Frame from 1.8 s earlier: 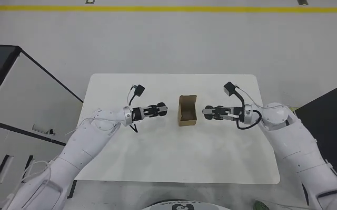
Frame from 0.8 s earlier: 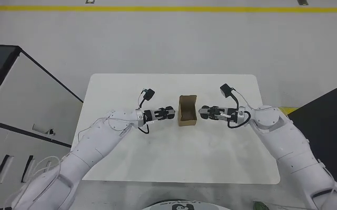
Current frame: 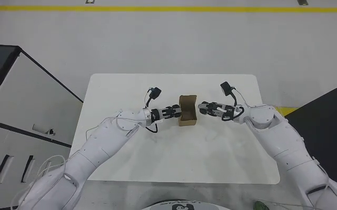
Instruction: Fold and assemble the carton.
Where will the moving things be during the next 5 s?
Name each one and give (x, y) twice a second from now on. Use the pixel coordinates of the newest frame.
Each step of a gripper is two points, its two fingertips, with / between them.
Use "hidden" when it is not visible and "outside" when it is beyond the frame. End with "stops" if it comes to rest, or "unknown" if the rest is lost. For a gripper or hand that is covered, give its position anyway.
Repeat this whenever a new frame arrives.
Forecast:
robot's left gripper: (182, 110)/(182, 110) (183, 110)/(184, 110) (186, 112)/(186, 112) stops
robot's right gripper: (199, 107)/(199, 107) (194, 107)/(194, 108) (191, 109)/(191, 109) stops

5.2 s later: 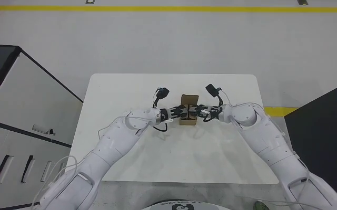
robot's left gripper: (187, 110)/(188, 110) (187, 111)/(188, 110) (187, 111)/(187, 111) (187, 111)/(187, 111) (187, 110)/(187, 110) (177, 112)/(190, 111) (177, 116)/(189, 114) (178, 121)/(189, 120) (181, 125)/(191, 122) (180, 119)/(189, 115) (177, 114)/(184, 108)
robot's right gripper: (190, 111)/(190, 111) (190, 109)/(191, 109) (190, 109)/(190, 109) (190, 110)/(190, 110) (190, 109)/(190, 109) (197, 101)/(205, 110) (204, 95)/(209, 107) (213, 84)/(214, 98) (199, 77)/(201, 90) (194, 79)/(196, 93) (196, 84)/(197, 98)

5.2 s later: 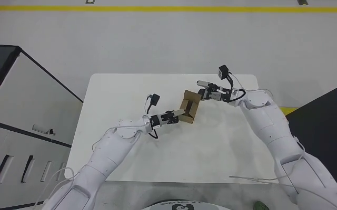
robot's left gripper: (177, 117)/(185, 111) (180, 117)/(187, 110) (178, 111)/(183, 104) (174, 110)/(179, 103) (173, 113)/(178, 106) (179, 108)/(179, 108) (176, 109)/(177, 109) (177, 113)/(178, 113) stops
robot's right gripper: (197, 82)/(198, 96) (196, 84)/(197, 98) (196, 89)/(197, 103) (198, 89)/(199, 102) (199, 89)/(202, 100) (199, 89)/(202, 100) (199, 89)/(202, 100) (199, 89)/(202, 100) (199, 89)/(202, 100) (199, 89)/(202, 100) (198, 95)/(208, 101)

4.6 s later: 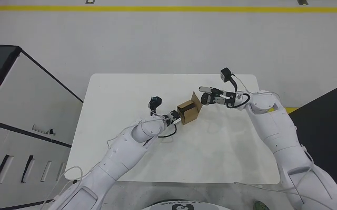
robot's right gripper: (199, 89)/(202, 100) (198, 94)/(210, 100) (204, 89)/(215, 97) (198, 96)/(205, 99) (194, 99)/(200, 99) (189, 102)/(195, 100) (190, 105)/(195, 103) (194, 104)/(196, 102) (193, 107)/(196, 104) (189, 109)/(193, 106) (188, 108)/(191, 105)

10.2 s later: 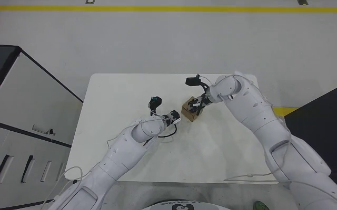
robot's left gripper: (179, 114)/(179, 114) (179, 114)/(179, 114) (179, 114)/(179, 114) (179, 114)/(179, 114) (173, 118)/(185, 110) (169, 120)/(187, 108) stops
robot's right gripper: (189, 110)/(189, 109) (189, 109)/(189, 109) (189, 110)/(189, 110) (189, 110)/(189, 110) (189, 110)/(189, 110) (189, 110)/(189, 110) (187, 108)/(191, 108) (185, 100)/(204, 99) (199, 88)/(214, 94) (205, 82)/(215, 93) (231, 74)/(227, 93)

